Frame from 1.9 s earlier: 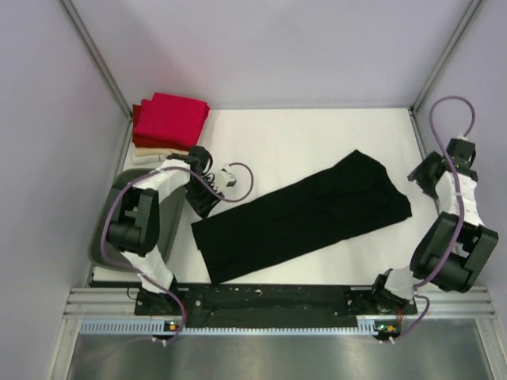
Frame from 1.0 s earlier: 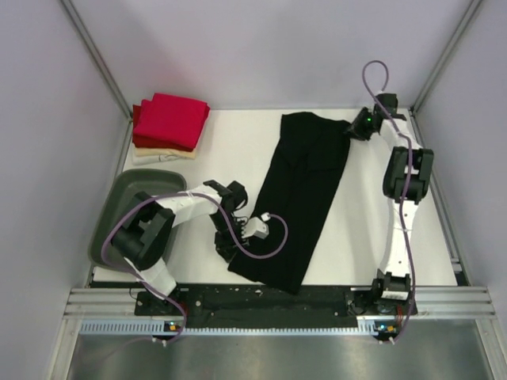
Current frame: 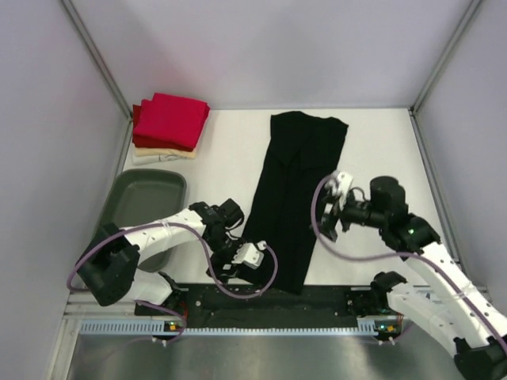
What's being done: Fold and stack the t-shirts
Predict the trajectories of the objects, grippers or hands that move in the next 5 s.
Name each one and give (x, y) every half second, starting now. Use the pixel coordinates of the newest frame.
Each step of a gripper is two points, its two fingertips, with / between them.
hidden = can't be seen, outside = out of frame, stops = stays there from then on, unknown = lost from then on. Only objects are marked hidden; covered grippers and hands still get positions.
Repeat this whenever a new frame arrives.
black t-shirt: (295, 199) (295, 199) (294, 199) (296, 188) (297, 178) (299, 173) (299, 171) (299, 171) (299, 171) (297, 174) (288, 190)
robot's left gripper: (237, 264)/(227, 284) (239, 267)/(238, 268) (237, 271)/(237, 271) (251, 237)/(251, 237) (257, 198)/(257, 198) (266, 178)/(266, 178) (268, 174)/(268, 175) (262, 139)/(265, 144) (263, 202)/(261, 217) (259, 216)/(259, 216) (242, 230)/(242, 230)
robot's right gripper: (310, 225)/(322, 200) (315, 299)/(301, 274) (297, 285)/(296, 284) (311, 243)/(310, 242) (321, 203)/(322, 202) (329, 186)/(329, 185) (330, 184)/(332, 182) (337, 162)/(345, 155) (314, 232)/(316, 214) (319, 229)/(319, 228) (314, 242)/(314, 240)

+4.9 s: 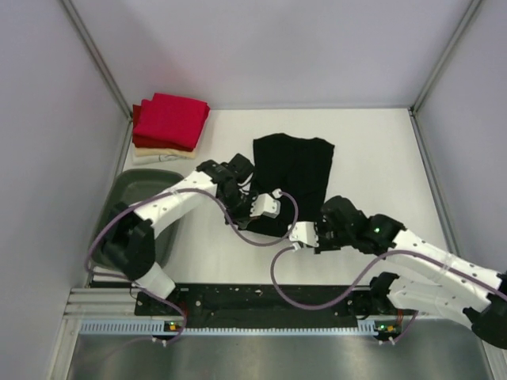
black t-shirt: (288, 188) (285, 203) (283, 207) (284, 200) (284, 199) (284, 199) (287, 200) (284, 198) (260, 176) (216, 138) (202, 124)
robot's left gripper: (245, 227)/(245, 227) (239, 217)/(239, 217) (258, 169)/(258, 169) (260, 167)/(260, 167) (246, 138)/(256, 148) (241, 171)/(260, 175) (260, 176)/(269, 176) (266, 181)/(266, 181) (238, 151)/(238, 151) (206, 105)/(206, 105) (190, 95)/(190, 95)
robot's right gripper: (315, 239)/(315, 238) (322, 233)/(322, 231) (329, 189)/(330, 188) (326, 181)/(327, 180) (330, 161)/(336, 159) (329, 182)/(345, 181) (332, 193)/(348, 193) (335, 197)/(352, 196) (336, 199)/(353, 198) stops

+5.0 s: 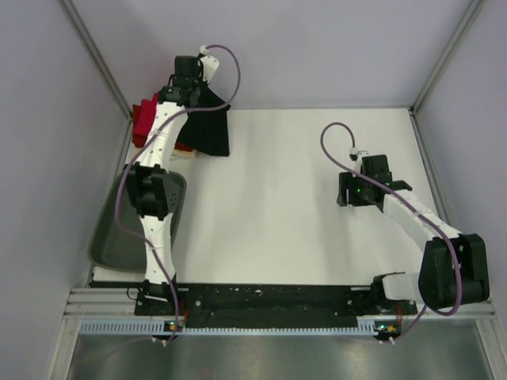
black t-shirt: (201, 123) (195, 112) (189, 101) (173, 104) (161, 109) (159, 114) (161, 112) (162, 113) (165, 116) stops
robot's left gripper: (190, 95)/(190, 95) (181, 78)/(181, 78) (171, 69)/(171, 69) (147, 74)/(147, 74) (123, 79)/(139, 88) (170, 100)/(182, 110) (193, 116)/(202, 128) (198, 128)/(198, 128) (196, 133)/(196, 133) (196, 144)/(209, 163) (193, 165)/(213, 181)

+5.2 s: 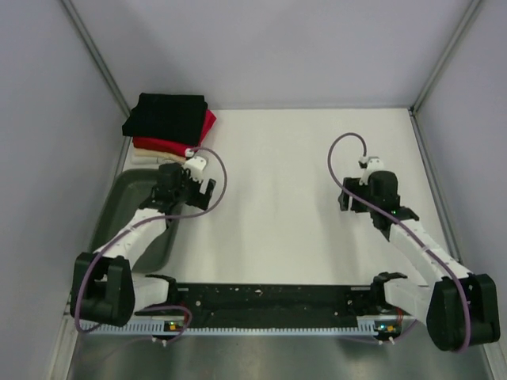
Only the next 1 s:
robot's left gripper: (188, 185)/(211, 195) (174, 190)/(198, 194) (172, 188)/(197, 190)
robot's right gripper: (340, 198)/(360, 197) (350, 200)/(375, 201) (352, 192)/(378, 192)

